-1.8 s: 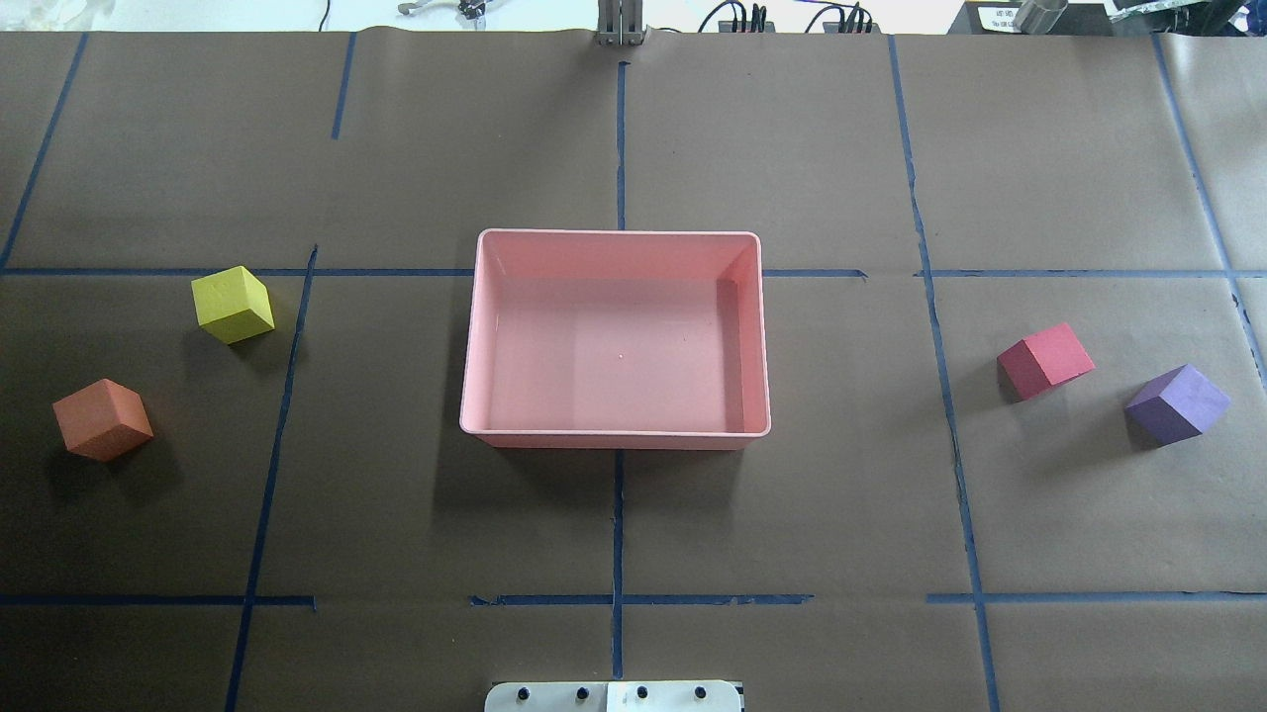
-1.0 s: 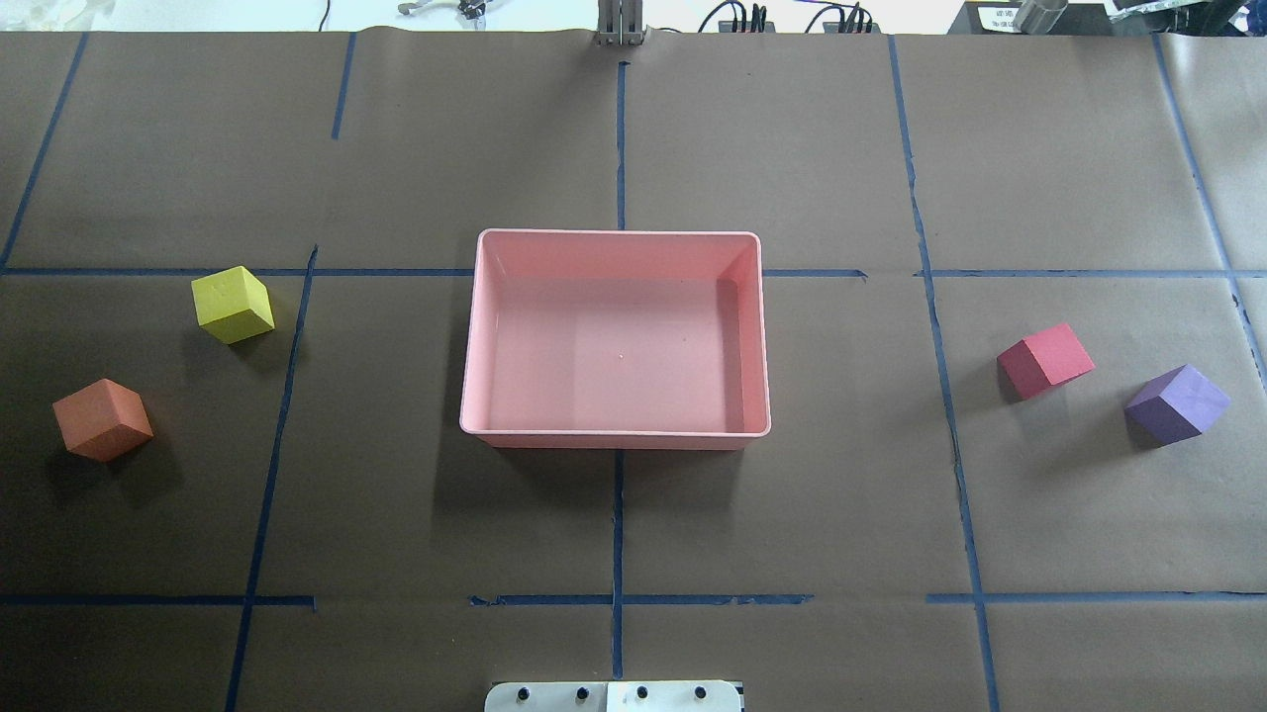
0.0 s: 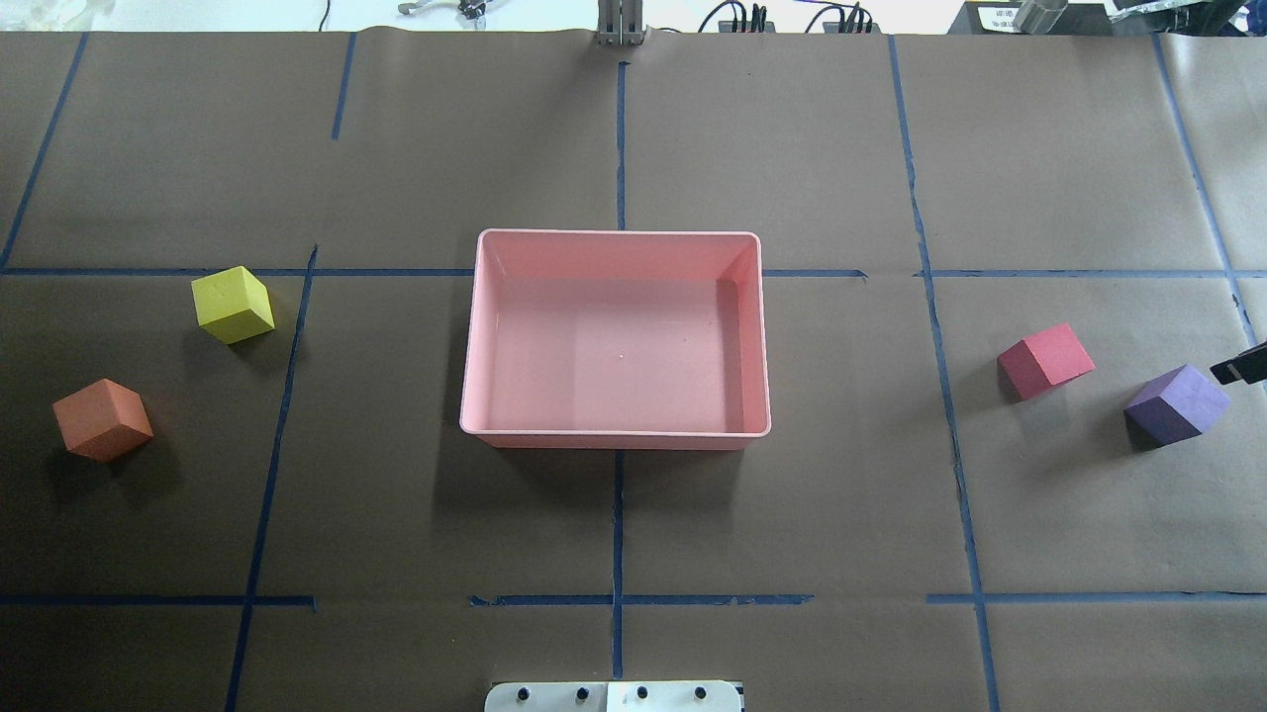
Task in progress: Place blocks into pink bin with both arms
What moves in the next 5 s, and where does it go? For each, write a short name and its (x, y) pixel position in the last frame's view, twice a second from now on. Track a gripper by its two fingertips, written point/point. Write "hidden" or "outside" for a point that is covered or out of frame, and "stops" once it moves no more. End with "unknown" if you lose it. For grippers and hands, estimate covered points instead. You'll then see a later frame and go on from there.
purple block: (1176, 405) (1176, 405) (1176, 405) (1159, 401) (1109, 390) (1003, 375) (803, 336) (691, 316) (637, 331) (601, 353) (587, 367)
robot's left gripper: outside outside outside outside outside outside outside/(27, 312) outside/(65, 344) outside/(42, 380) (9, 430)/(86, 399) (40, 434)/(117, 406)
robot's right gripper: (1215, 377)/outside (1162, 402)/(1210, 357) (1169, 413)/(1215, 366) (1164, 431)/(1201, 393) (1115, 421)/(1145, 396) (987, 394)/(1024, 380) (774, 349)/(822, 348) (641, 314)/(693, 324) (608, 327)/(669, 341) (608, 315)/(688, 334) (681, 299)/(765, 322)

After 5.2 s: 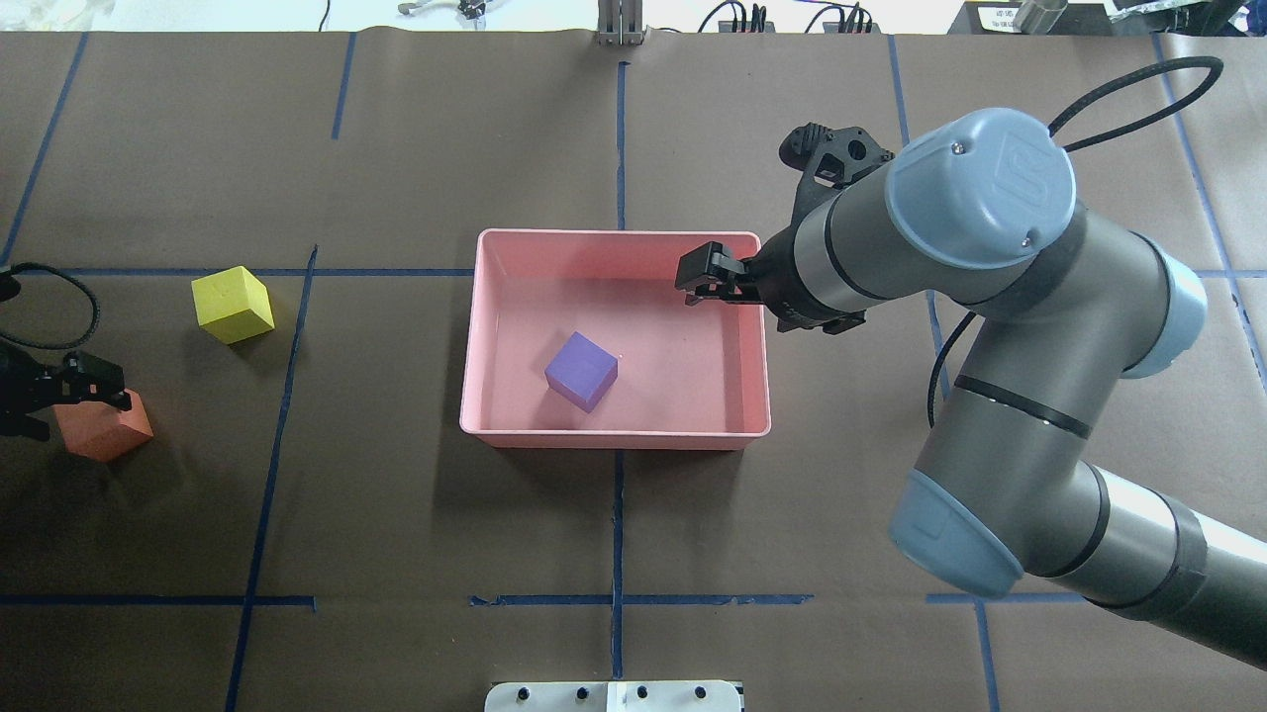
orange block: (103, 419) (105, 421) (174, 378) (368, 257) (513, 269) (675, 332) (697, 334) (705, 334) (705, 334) (705, 334) hidden
red block: hidden hidden (1045, 362) (1045, 362) (1045, 362) (1045, 362) (1045, 362) (1045, 362) (1043, 364) (992, 368) (857, 369)
robot's left gripper: (50, 432)/(126, 405) (80, 427)/(131, 410) (162, 378)/(204, 359) (358, 271)/(394, 237) (553, 297)/(590, 265) (643, 337)/(680, 305) (645, 354)/(707, 304) (646, 348)/(710, 297) (625, 333)/(690, 278) (492, 317)/(559, 271) (308, 317)/(381, 294)
robot's right gripper: (697, 295)/(780, 320) (720, 289)/(805, 315) (818, 296)/(903, 323) (937, 284)/(1026, 293) (1035, 273)/(1124, 269) (1065, 282)/(1149, 271) (1061, 314)/(1133, 290) (1027, 352)/(1091, 323) (1016, 375)/(1073, 347) (984, 349)/(1025, 332) (813, 301)/(864, 299)

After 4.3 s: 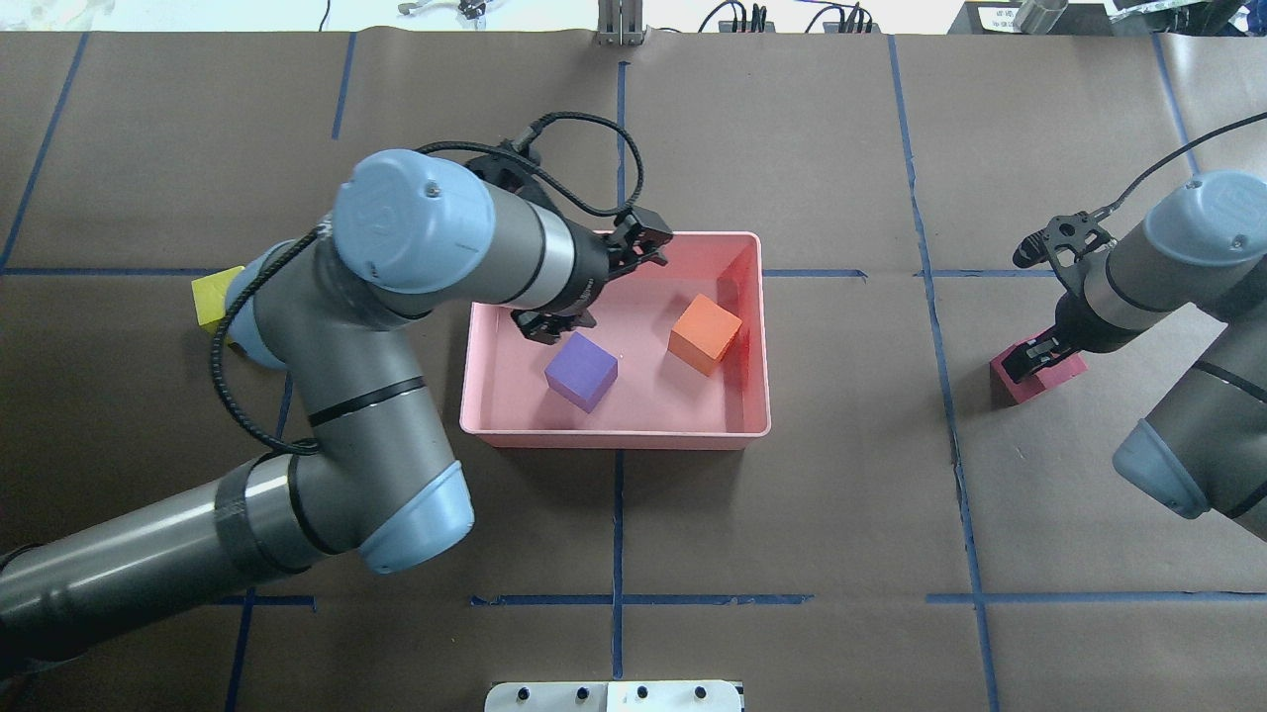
red block: (1037, 368) (902, 369) (767, 369) (671, 376) (650, 388) stops
yellow block: (234, 305) (234, 305) (234, 305) (234, 305) (234, 305) (234, 305) (230, 307) (245, 299) (321, 258) (465, 260) (523, 274)
robot's left gripper: (547, 314)/(612, 261) (370, 320)/(442, 290) (213, 314)/(290, 300) (171, 317)/(249, 299) (160, 332)/(237, 313) (174, 330)/(249, 311) (190, 322)/(264, 304) (211, 311)/(269, 297) (287, 266)/(325, 250) (460, 267)/(496, 240) (507, 281)/(542, 255)
robot's right gripper: (1008, 366)/(1049, 346) (879, 302)/(926, 295) (706, 332)/(758, 338) (643, 371)/(691, 378) (632, 378)/(691, 386) (664, 333)/(750, 349) (749, 310)/(836, 332) (758, 310)/(845, 331) (791, 306)/(877, 326) (852, 303)/(938, 314) (874, 311)/(960, 322)

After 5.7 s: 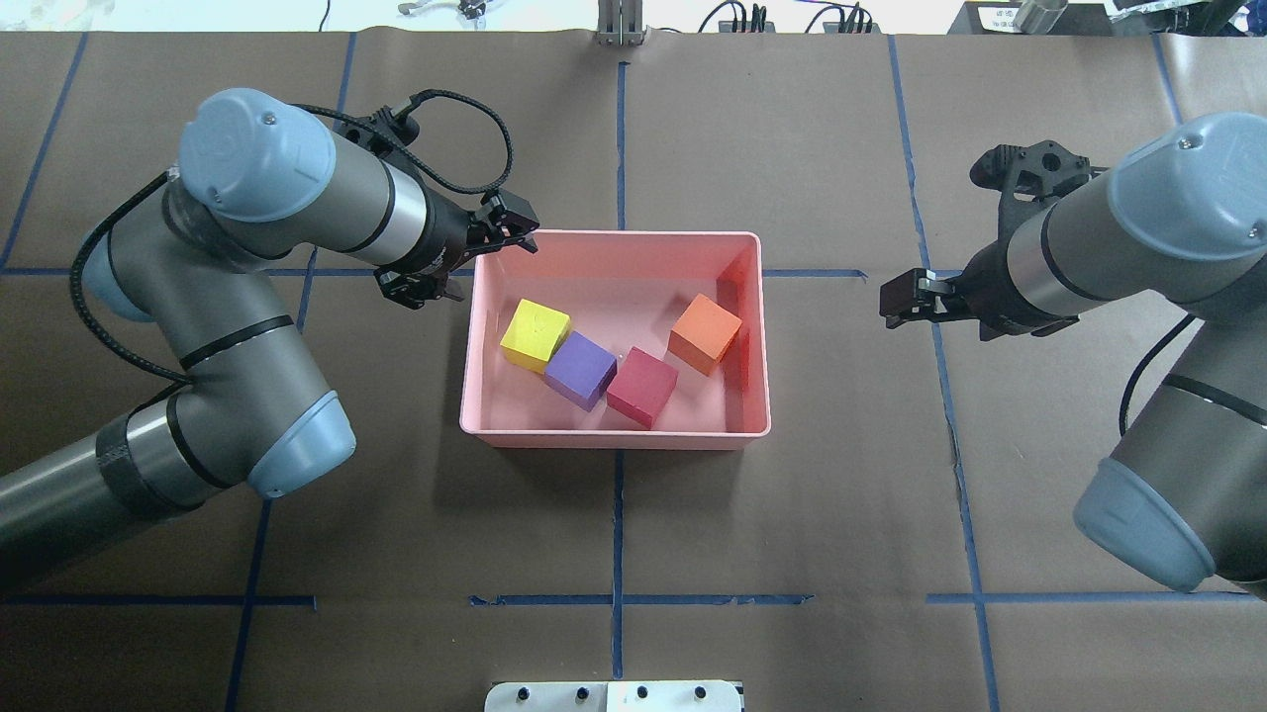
robot's left gripper: (459, 292)/(525, 249) (324, 326)/(397, 300) (60, 341)/(146, 349) outside outside outside outside outside outside outside outside
robot's right gripper: (893, 320)/(979, 330) (960, 310)/(1048, 310) (1099, 292)/(1186, 282) outside outside outside outside outside outside outside outside

